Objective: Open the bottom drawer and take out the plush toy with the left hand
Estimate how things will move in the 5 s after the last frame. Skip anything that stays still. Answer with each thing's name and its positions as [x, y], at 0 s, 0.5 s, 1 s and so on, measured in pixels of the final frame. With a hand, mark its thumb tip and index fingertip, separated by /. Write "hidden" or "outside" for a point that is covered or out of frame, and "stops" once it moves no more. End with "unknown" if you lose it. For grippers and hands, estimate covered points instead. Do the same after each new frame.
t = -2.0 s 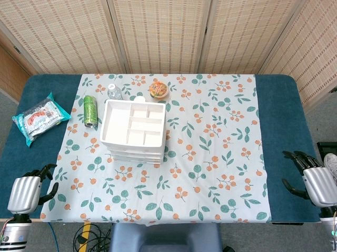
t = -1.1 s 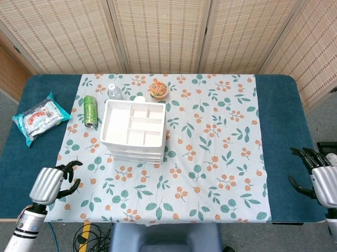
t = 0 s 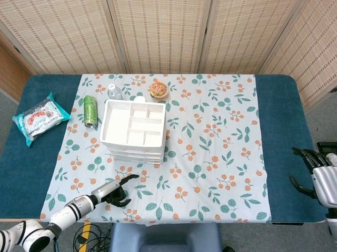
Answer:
left robot hand: [131, 200]/[139, 176] [138, 191]/[143, 171] [140, 185]/[142, 165] [137, 180]/[138, 161] [140, 179]/[141, 161] [143, 179]/[144, 162] [145, 178]/[145, 162] [146, 177]/[146, 161] [146, 175]/[146, 162] [145, 177]/[147, 164] [144, 180]/[147, 167]
right robot hand: [290, 176]/[292, 148] [291, 175]/[294, 146] [294, 175]/[296, 148] [295, 176]/[299, 149] [296, 177]/[300, 149] [298, 178]/[302, 150] stops

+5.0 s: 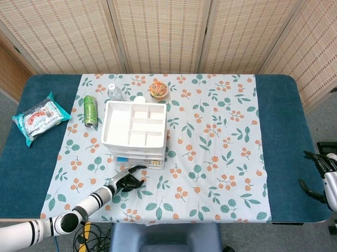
clear plastic drawer: [140, 151] [140, 153] [140, 153] [140, 153] [140, 153] [140, 154] [139, 162] [139, 169] [139, 172] stops
small brown plush toy: hidden hidden hidden hidden hidden hidden [146, 162] [146, 168] stops
left robot hand: [144, 180]/[147, 167] [144, 185]/[146, 169] [141, 188]/[143, 170] [134, 192]/[140, 167] [137, 185]/[142, 163] [138, 187]/[143, 166] [137, 192]/[144, 177] [136, 198]/[144, 184] [136, 200]/[144, 186] [135, 194]/[144, 181] [136, 186]/[145, 176]
right robot hand: [300, 180]/[304, 152] [300, 180]/[304, 152] [299, 180]/[303, 152] [300, 180]/[304, 152] [302, 181]/[306, 153] [302, 181]/[307, 153] [302, 181]/[307, 153] [302, 181]/[307, 153] [303, 181]/[307, 153] [304, 178]/[310, 150] [306, 176]/[311, 147]

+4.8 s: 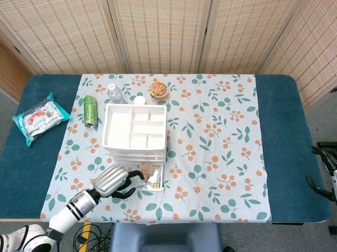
small brown plush toy: [146, 170] [146, 170] [146, 170] [146, 170] [146, 170] [146, 170] [146, 170] [145, 171] [144, 172] [144, 173] [140, 176]
left robot hand: [135, 188]/[143, 178] [138, 182]/[147, 171] [140, 177]/[151, 167] [144, 176]/[154, 168] [146, 176]/[155, 167] [147, 176]/[156, 167] [147, 176]/[155, 168] [146, 176]/[154, 169] [145, 176]/[152, 170] [144, 177]/[152, 170] [137, 179]/[148, 169]

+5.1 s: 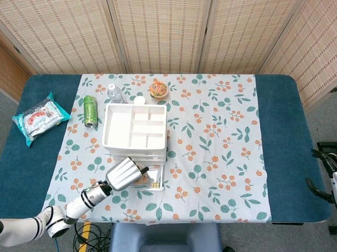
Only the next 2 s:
small brown plush toy: [140, 177] [117, 176] [105, 174] [103, 170] [106, 166]
left robot hand: [135, 179]/[147, 169] [112, 182]/[123, 167] [101, 181]/[110, 165] [98, 179]/[106, 160] [98, 178]/[108, 157]

